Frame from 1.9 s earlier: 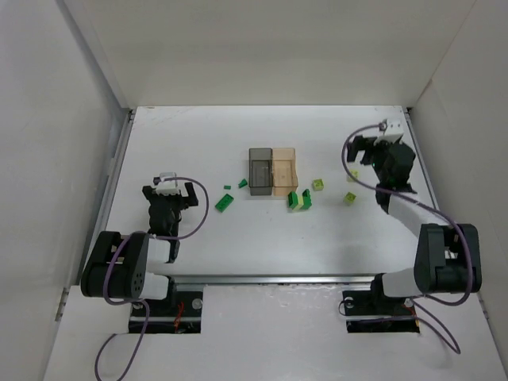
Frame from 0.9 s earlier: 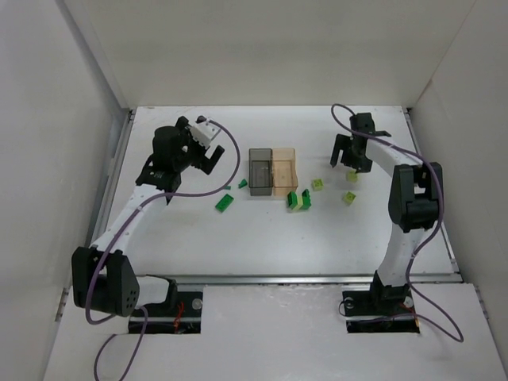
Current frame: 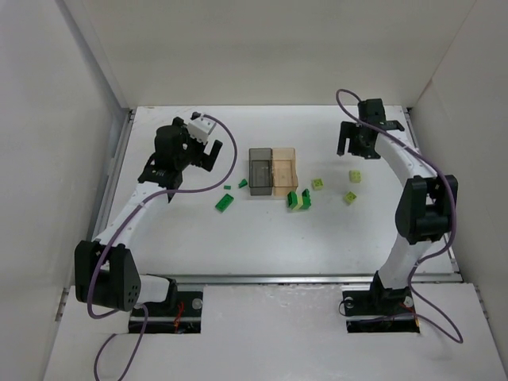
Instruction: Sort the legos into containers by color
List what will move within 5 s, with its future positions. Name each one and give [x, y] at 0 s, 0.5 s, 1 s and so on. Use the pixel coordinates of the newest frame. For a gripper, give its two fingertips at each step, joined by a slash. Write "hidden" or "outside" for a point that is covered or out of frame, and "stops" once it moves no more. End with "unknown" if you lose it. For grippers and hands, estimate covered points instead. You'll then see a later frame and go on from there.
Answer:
long dark green lego brick: [225, 203] [225, 203] [225, 203] [225, 203] [225, 203] [225, 203] hidden hidden [250, 153] [256, 162] [264, 172]
lime square lego brick: [355, 176] [353, 175] hidden hidden hidden [280, 167] stops
robot's left gripper: [190, 136]/[216, 151] [190, 137]/[216, 152] [194, 144]/[216, 163] [214, 177]/[225, 201] [224, 184]/[228, 211] [224, 184]/[236, 205] [219, 195]/[227, 209] [221, 197]/[224, 203] [224, 167]/[230, 172] [256, 160]/[261, 164] [250, 154]/[266, 166]
robot's right gripper: [342, 154]/[366, 157] [349, 177]/[357, 177] [312, 157]/[320, 155] [282, 162]/[290, 160] [276, 164]/[298, 159] [277, 156]/[300, 151] [279, 158]/[303, 153] [281, 158]/[304, 152] [285, 156]/[308, 151] [301, 147]/[325, 147] [302, 152]/[326, 152]

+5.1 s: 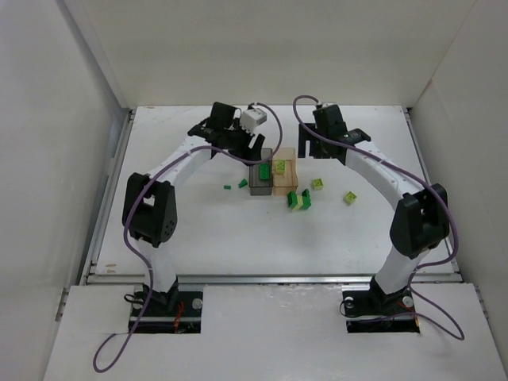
tiny dark green lego: [227, 187] hidden hidden hidden hidden hidden [257, 172] [257, 172] [257, 172] [257, 172] hidden
robot's left gripper: [248, 151]/[260, 161] [229, 183]/[231, 198] [227, 186]/[227, 196] [231, 189]/[231, 191] [232, 151]/[234, 153] [255, 159]/[263, 168] [244, 156]/[250, 164] [235, 180]/[242, 190] [237, 177]/[245, 189] [241, 177]/[242, 178] [245, 153]/[247, 155]

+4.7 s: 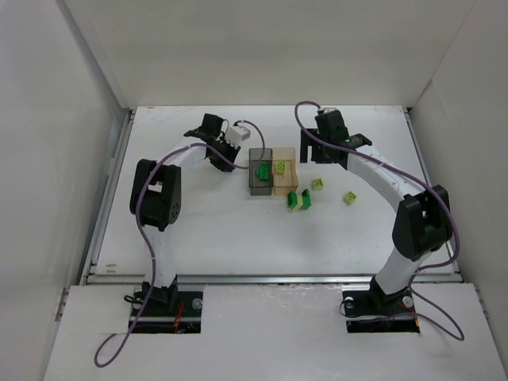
lime square lego brick: [349, 198] [349, 198] [349, 198] [349, 198] [351, 194] hidden hidden [287, 189] stops
lime square lego brick: [317, 184] [317, 184] [317, 184] [317, 184] [317, 184] [317, 184] [317, 184] [317, 184] [319, 184] [321, 182] [293, 161]
robot's left gripper: [231, 168]/[233, 170] [256, 163]/[259, 167] [256, 163]/[265, 173] [219, 137]/[244, 148] [193, 124]/[222, 130] [176, 142]/[204, 150] [177, 149]/[206, 152] [177, 152]/[205, 155] [177, 152]/[205, 155] [178, 154]/[206, 156] [182, 155]/[211, 157]
robot's right gripper: [303, 157]/[328, 157] [311, 155]/[335, 157] [342, 164]/[366, 175] [346, 187]/[366, 202] [349, 193]/[356, 198] [293, 144]/[302, 144] [273, 168]/[296, 164] [312, 148]/[330, 150] [311, 178]/[329, 178] [317, 182]/[325, 182] [285, 142]/[294, 141]

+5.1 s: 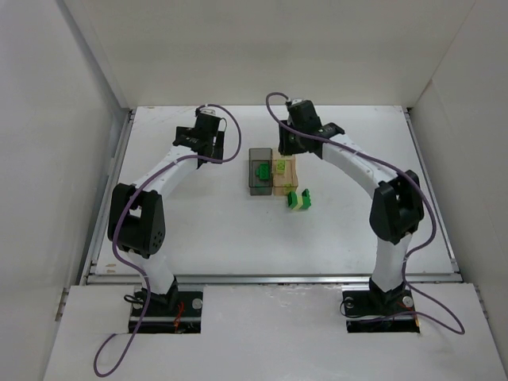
gray translucent container: [260, 171] [260, 171] [260, 171] [260, 171] [260, 171] [257, 170] [256, 170] [256, 170] [255, 171] [251, 167] [249, 164]
orange translucent container: [284, 171] [284, 171] [284, 171] [284, 171] [284, 171] [281, 172] [279, 174] [279, 174] [277, 177] [273, 172] [272, 166]
long dark green lego brick: [264, 171] [264, 171] [264, 171] [264, 171] [264, 171] [262, 170] [260, 170] [260, 170] [260, 170] [255, 166] [252, 161]
tiny dark green lego: [257, 172] [257, 172] [257, 172] [257, 172] [257, 172] [255, 171] [254, 170] [254, 170] [254, 170] [249, 166] hidden
lime square lego brick: [280, 167] [280, 167] [280, 167] [280, 167] [280, 167] [279, 168] [278, 168] [278, 168] [278, 172] [273, 167] [271, 162]
lime square lego brick: [287, 189] [287, 189] [287, 189] [287, 189] [287, 189] [282, 190] [280, 190] [280, 190] [277, 191] [274, 185] [274, 179]
lime square lego brick: [284, 155] [280, 180] [280, 180] [280, 180] [280, 180] [276, 182] [275, 183] [275, 183] [271, 185] [268, 180] [267, 176]
flat dark green lego brick: [306, 198] [306, 198] [306, 198] [305, 198] [304, 198] [298, 197] [299, 196] [305, 196] [312, 199] [310, 180] [288, 164]
dark green lego brick: [293, 200] [293, 200] [292, 200] [291, 200] [289, 200] [282, 202] [283, 204] [289, 205] stops
lime and green lego piece: [301, 202] [301, 202] [300, 203] [298, 203] [297, 203] [290, 203] [292, 203] [298, 204] stops
robot's left gripper: [183, 155]/[211, 157] [184, 155]/[212, 158] [185, 155]/[213, 158] [186, 156]/[214, 159] [186, 156]/[214, 159] [186, 156]/[214, 159] [212, 162]/[235, 172] [236, 166]/[248, 172] [243, 180]/[244, 181] [238, 178]/[240, 178] [240, 176]/[244, 176]
robot's right gripper: [281, 149]/[290, 148] [278, 151]/[303, 148] [296, 199]/[320, 198] [294, 197]/[316, 196] [291, 199]/[310, 199] [294, 195]/[296, 195] [296, 194]/[296, 194] [305, 195]/[305, 195] [312, 198]/[312, 198] [313, 188]/[313, 188] [281, 156]/[281, 156]

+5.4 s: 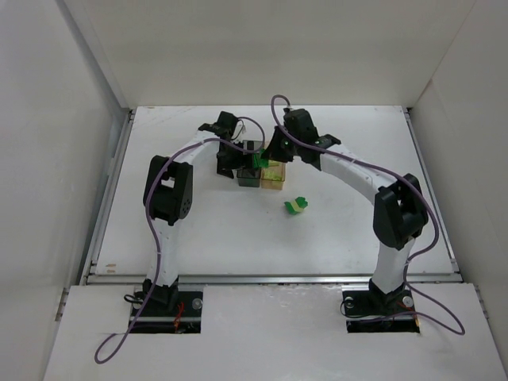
flat dark green lego brick: [261, 160] [257, 165] [253, 171] [251, 173] [251, 173] [251, 173] [251, 173] [251, 173] [251, 173] [251, 173] hidden
dark green lego brick: [290, 208] [290, 208] [290, 208] [290, 208] [290, 208] [291, 209] [291, 210] [290, 193] [287, 162] [282, 159] [277, 158]
lime and green lego piece: [298, 205] [298, 205] [298, 205] [298, 205] [299, 205] [300, 207] [300, 208] [299, 192] [296, 161] [292, 159] [288, 158]
robot's left gripper: [235, 177]/[254, 175] [223, 167]/[246, 163] [202, 148]/[228, 145] [158, 115]/[188, 114] [170, 101]/[201, 108] [187, 115]/[217, 125] [189, 117]/[219, 126] [225, 134]/[247, 151] [225, 129]/[235, 153] [244, 128]/[246, 160] [268, 146]/[276, 179]
robot's right gripper: [263, 156]/[263, 156] [259, 156]/[259, 157] [243, 152]/[264, 155] [290, 178]/[313, 173] [299, 196]/[319, 198] [296, 199]/[312, 201] [296, 204]/[302, 205] [297, 199]/[303, 199] [294, 155]/[300, 156] [288, 157]/[294, 158] [282, 152]/[288, 153]

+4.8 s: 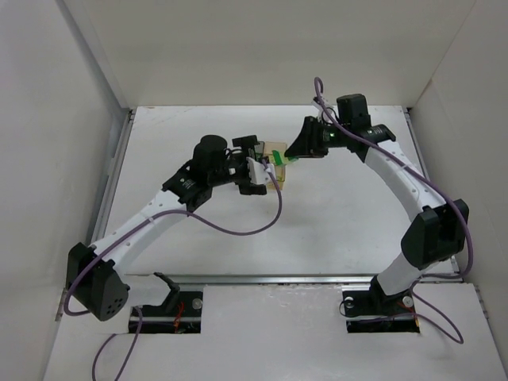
dark green lego brick: [277, 158] hidden hidden [282, 162] hidden [252, 168] [252, 170] hidden [252, 171] stops
robot's left gripper: [260, 144]/[267, 177] [270, 150]/[280, 180] [268, 153]/[276, 173] [267, 157]/[272, 171] [248, 160]/[254, 172] [240, 155]/[249, 165] [245, 153]/[255, 170] [259, 139]/[268, 172] [277, 150]/[283, 174] [281, 149]/[287, 172] [279, 157]/[281, 166]
robot's right gripper: [285, 154]/[290, 155] [280, 155]/[286, 156] [275, 158]/[281, 158] [276, 159]/[282, 160] [288, 153]/[295, 155] [291, 155]/[298, 156] [291, 155]/[298, 156] [286, 155]/[293, 156] [279, 157]/[285, 158] stops

